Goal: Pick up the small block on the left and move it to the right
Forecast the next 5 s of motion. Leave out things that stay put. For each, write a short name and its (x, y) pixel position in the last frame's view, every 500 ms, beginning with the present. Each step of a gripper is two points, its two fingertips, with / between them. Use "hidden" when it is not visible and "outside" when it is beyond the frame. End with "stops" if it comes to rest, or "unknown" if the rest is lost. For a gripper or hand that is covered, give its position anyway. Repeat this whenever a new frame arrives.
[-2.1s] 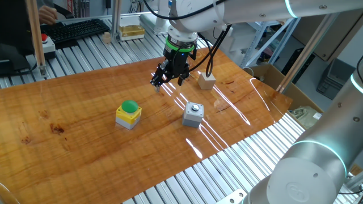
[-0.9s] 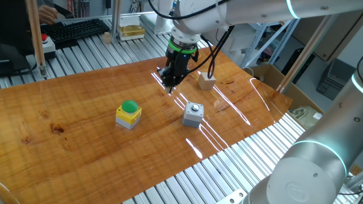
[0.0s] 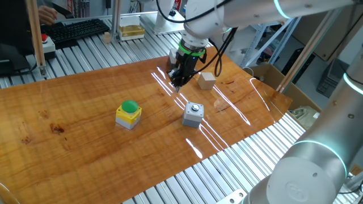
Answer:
gripper: (175, 91)/(175, 91) (178, 89)/(178, 89) (181, 84)/(181, 84) (185, 81)/(185, 81) (189, 77)/(189, 77) (188, 82)/(188, 82) (187, 82)/(187, 82) (188, 82)/(188, 82) (188, 82)/(188, 82) (189, 78)/(189, 78) (190, 74)/(194, 73)

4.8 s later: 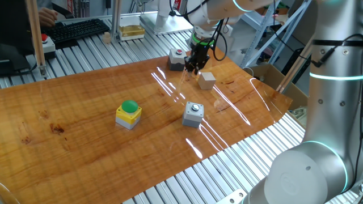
gripper: (191, 75)/(193, 75) (188, 74)/(197, 71) (188, 73)/(196, 71) (191, 72)/(192, 72) (192, 73)/(192, 73) (194, 73)/(197, 73) (199, 74)/(209, 71) (202, 75)/(215, 72) (204, 77)/(217, 74) (204, 77)/(217, 75) (203, 79)/(216, 77)

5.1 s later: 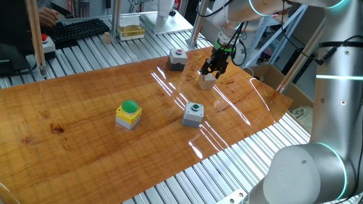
small wooden block: (206, 81) (208, 81) (202, 81) (197, 81) (193, 82) (188, 82) (189, 83) (188, 83) (188, 83) (179, 87) (171, 91)
gripper: (203, 79)/(216, 77) (204, 79)/(214, 78) (201, 78)/(210, 77) (194, 79)/(204, 77) (185, 81)/(195, 79) (183, 80)/(194, 79) (184, 82)/(194, 78) (185, 82)/(193, 78) (183, 81)/(193, 78) (170, 86)/(181, 83) (156, 92)/(168, 90)

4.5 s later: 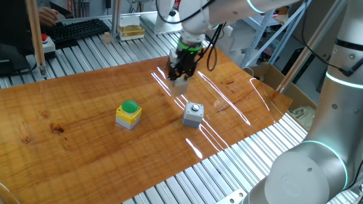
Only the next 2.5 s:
small wooden block: (179, 87) (171, 91) (163, 95) (157, 99) (156, 102) (156, 105)
gripper: (170, 86)/(181, 83) (156, 92)/(168, 90) (151, 95)/(163, 94) (150, 97)/(162, 94) (150, 100)/(162, 97) (149, 100)/(162, 97)

